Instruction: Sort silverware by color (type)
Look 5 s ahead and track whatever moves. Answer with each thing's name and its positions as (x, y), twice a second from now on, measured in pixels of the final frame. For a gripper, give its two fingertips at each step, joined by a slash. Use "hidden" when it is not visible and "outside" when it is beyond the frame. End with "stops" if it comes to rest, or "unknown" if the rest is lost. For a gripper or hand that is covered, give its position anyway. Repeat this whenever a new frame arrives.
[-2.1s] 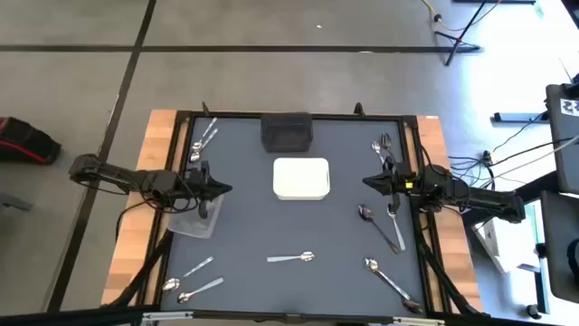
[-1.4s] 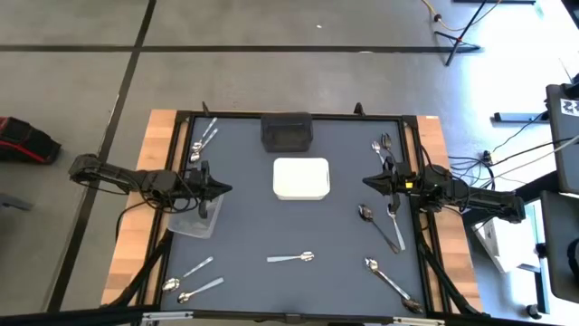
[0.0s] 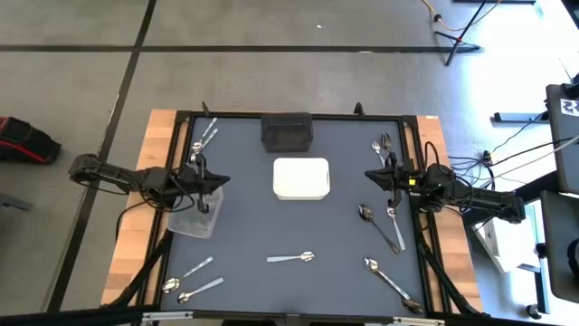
dark metal spoon: (376, 226) (376, 226) (376, 226) (376, 226) (376, 226) (376, 226) (377, 226) (365, 224) (346, 207) (325, 168) (317, 128)
robot's right gripper: (365, 174)/(365, 174) (363, 183)/(363, 183) (362, 186)/(362, 186) (364, 205)/(364, 205) (376, 218)/(376, 218) (374, 227)/(377, 220) (375, 226)/(376, 223) (365, 223)/(365, 223) (341, 205)/(341, 205) (317, 168)/(317, 168) (301, 126)/(301, 126)

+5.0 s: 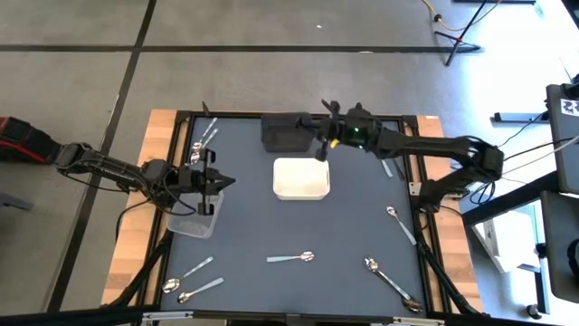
dark metal spoon: (317, 128) (311, 127) (305, 126) (297, 128) (288, 133) stops
robot's right gripper: (301, 126)/(301, 126) (291, 118)/(291, 118) (294, 124)/(295, 123) (296, 123)/(297, 123) (302, 122)/(305, 114) (350, 146)/(354, 137) (378, 140)/(384, 133) (387, 144)/(394, 139) (390, 149)/(397, 143) (387, 153)/(394, 147) (389, 153)/(393, 150)

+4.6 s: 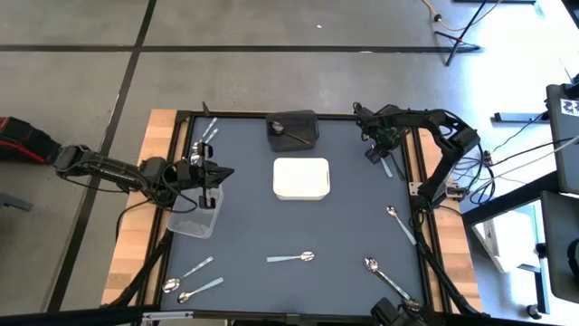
dark metal spoon: (392, 154) (392, 154) (392, 154) (391, 154) (384, 145) (373, 134) (350, 122) (336, 110) (318, 113) (298, 126) (289, 134)
robot's right gripper: (388, 154)/(394, 148) (389, 153)/(393, 150) (389, 152)/(392, 150) (387, 153)/(388, 153) (388, 147)/(388, 147) (370, 132)/(370, 132) (346, 128)/(346, 128) (326, 112)/(326, 112) (309, 112)/(309, 112) (306, 120)/(306, 120) (303, 130)/(306, 124)

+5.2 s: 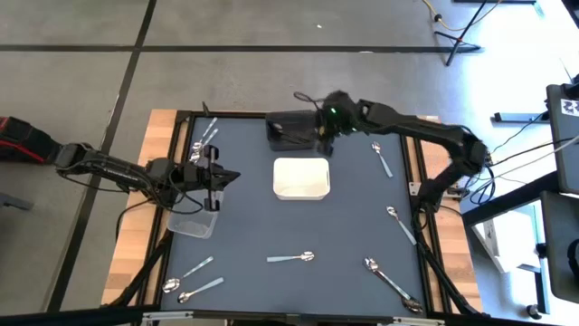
robot's left gripper: (241, 174)/(241, 174) (280, 185)/(280, 185) (294, 190)/(295, 192) (290, 240)/(287, 249) (281, 277)/(277, 286) (275, 282)/(271, 291) (273, 286)/(269, 295) (273, 286)/(269, 295) (273, 286)/(269, 295) (272, 286)/(268, 295) (271, 278)/(267, 288)
robot's right gripper: (312, 137)/(314, 130) (339, 188)/(339, 180) (361, 212)/(362, 205) (366, 257)/(366, 249) (372, 301)/(373, 293) (379, 298)/(383, 292) (382, 291)/(386, 285) (387, 282)/(391, 276) (386, 285)/(390, 280) (383, 282)/(383, 281) (353, 270)/(353, 270)

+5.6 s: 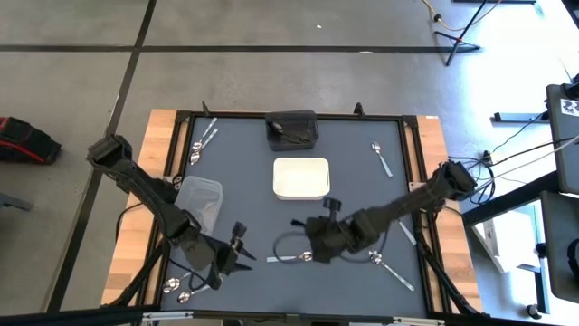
dark metal spoon: (322, 231) hidden hidden hidden (298, 133) stops
small silver spoon: (292, 257) (292, 257) (292, 257) (292, 257) (292, 257) (292, 257) (292, 257) (292, 257) (292, 257) (294, 259) (302, 229)
robot's left gripper: (255, 258)/(252, 266) (247, 214)/(245, 222) (250, 206)/(249, 214) (257, 203)/(257, 212) (264, 198)/(265, 206) (274, 207)/(274, 215) (292, 241)/(291, 249) (298, 256)/(297, 264) (290, 254)/(290, 262) (293, 259)/(293, 260) (306, 241)/(305, 243)
robot's right gripper: (311, 225)/(311, 225) (288, 161)/(289, 160) (280, 122)/(280, 121) (287, 121)/(287, 121) (291, 125)/(292, 120) (290, 173)/(289, 165) (304, 239)/(301, 230) (319, 270)/(315, 261) (324, 276)/(320, 267) (324, 275)/(320, 267) (336, 265)/(332, 256)

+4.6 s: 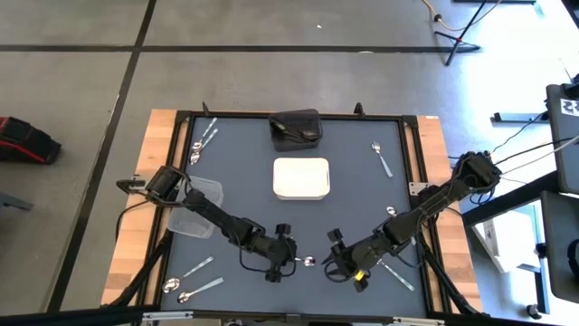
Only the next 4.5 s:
small silver spoon: (295, 259) (304, 222) (314, 184) (307, 173) (307, 175) (301, 189) stops
robot's left gripper: (295, 258)/(295, 260) (309, 233)/(308, 235) (316, 182)/(316, 184) (305, 173)/(305, 176) (306, 173)/(306, 176) (299, 167)/(299, 174) (296, 172)/(296, 179) stops
robot's right gripper: (326, 273)/(322, 265) (334, 260)/(331, 251) (331, 244)/(329, 235) (327, 224)/(327, 216) (323, 216)/(323, 207) (331, 197)/(333, 189) (360, 157)/(365, 151) (376, 149)/(382, 145) (381, 157)/(387, 153) (379, 163)/(384, 160)

